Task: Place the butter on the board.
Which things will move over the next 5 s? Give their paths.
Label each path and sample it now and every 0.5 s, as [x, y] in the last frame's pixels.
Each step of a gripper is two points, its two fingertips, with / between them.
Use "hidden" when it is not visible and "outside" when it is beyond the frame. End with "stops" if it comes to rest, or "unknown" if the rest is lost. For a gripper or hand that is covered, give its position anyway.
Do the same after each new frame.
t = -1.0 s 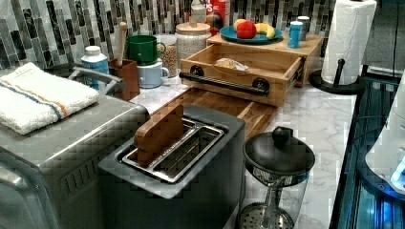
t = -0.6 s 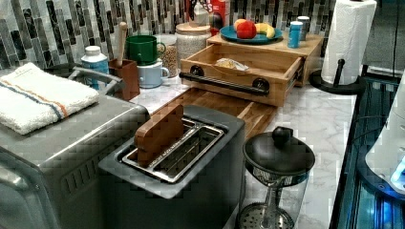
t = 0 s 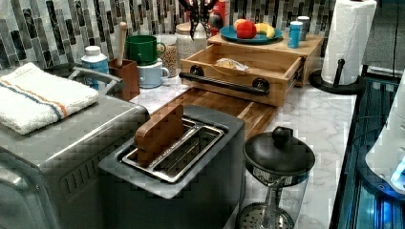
small pale butter block: [200, 38] [217, 67] [220, 90] [206, 95] [202, 106] hidden hidden hidden hidden hidden hidden
black robot gripper: [192, 39]/[209, 37] [208, 67]/[226, 66] [211, 89]/[229, 88] [196, 94]/[216, 93] [192, 106]/[212, 106] [195, 123]/[215, 124] [199, 130]/[226, 133] [194, 126]/[238, 134] [192, 123]/[238, 131] [190, 121]/[237, 130] [189, 120]/[236, 129]

